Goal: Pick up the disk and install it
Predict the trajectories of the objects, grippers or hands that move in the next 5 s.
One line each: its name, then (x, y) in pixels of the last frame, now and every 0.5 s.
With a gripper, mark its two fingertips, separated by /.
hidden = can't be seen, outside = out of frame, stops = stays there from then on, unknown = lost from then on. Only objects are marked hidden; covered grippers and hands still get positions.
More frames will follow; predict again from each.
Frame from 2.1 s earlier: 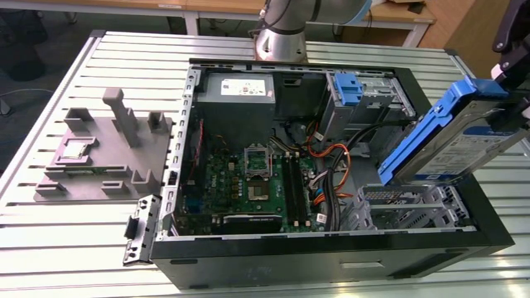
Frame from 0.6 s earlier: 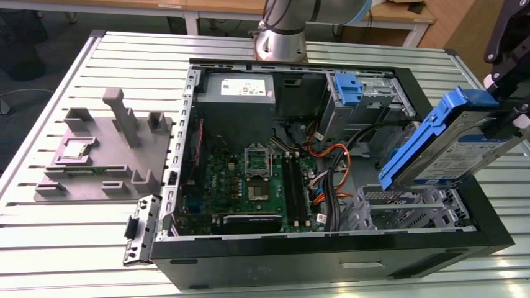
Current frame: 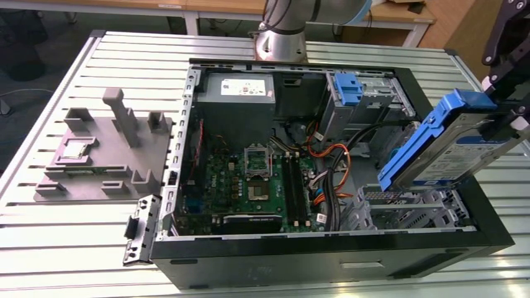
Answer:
hard disk in blue caddy: (459, 144) (455, 148) (451, 152) (447, 156) (445, 158) (443, 161) (442, 161) (440, 162) (438, 165) (435, 167) (431, 171)
gripper: (478, 111)/(492, 130) (473, 116)/(487, 135) (468, 122)/(481, 140) (464, 126)/(476, 144) (460, 129)/(472, 147) (458, 131)/(470, 149) (458, 131)/(470, 149) (457, 131)/(469, 149) (454, 134)/(466, 152) (450, 139)/(461, 158) (445, 144)/(456, 162)

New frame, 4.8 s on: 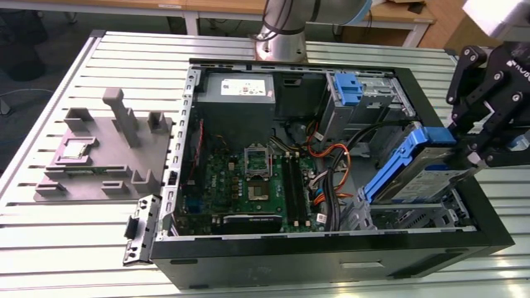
hard disk in blue caddy: (432, 170) (428, 173) (424, 177) (420, 180) (416, 184) (412, 186) (401, 197) (387, 212) stops
gripper: (447, 142)/(458, 160) (443, 147)/(453, 165) (439, 152)/(448, 170) (435, 157)/(444, 174) (431, 161)/(440, 178) (428, 165)/(436, 182) (427, 165)/(436, 182) (426, 162)/(438, 185) (426, 162)/(437, 185) (424, 161)/(435, 184) (420, 165)/(431, 187)

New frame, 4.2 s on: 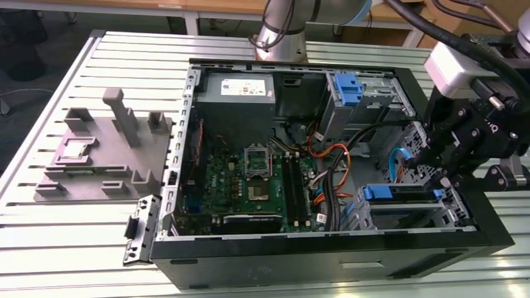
gripper: (426, 162)/(437, 184) (422, 163)/(433, 185) (419, 166)/(430, 188) (418, 165)/(428, 186) (418, 165)/(428, 186) (417, 165)/(428, 187) (418, 165)/(428, 187) (419, 164)/(429, 186) (418, 162)/(428, 184) (417, 160)/(427, 181) (416, 158)/(426, 180)

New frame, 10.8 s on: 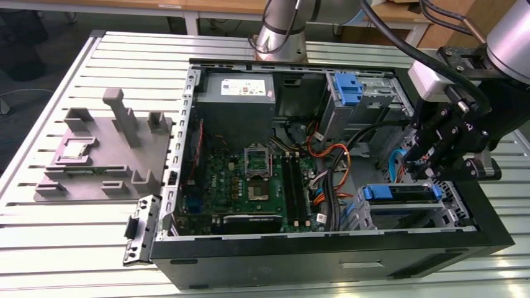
gripper: (415, 157)/(424, 177) (416, 160)/(423, 175) (416, 160)/(423, 174) (417, 162)/(422, 172) (418, 165)/(420, 169) (418, 165)/(420, 169) (418, 166)/(419, 170) (414, 167)/(415, 171) (412, 169)/(414, 172) (414, 171)/(416, 175) (417, 174)/(419, 178)

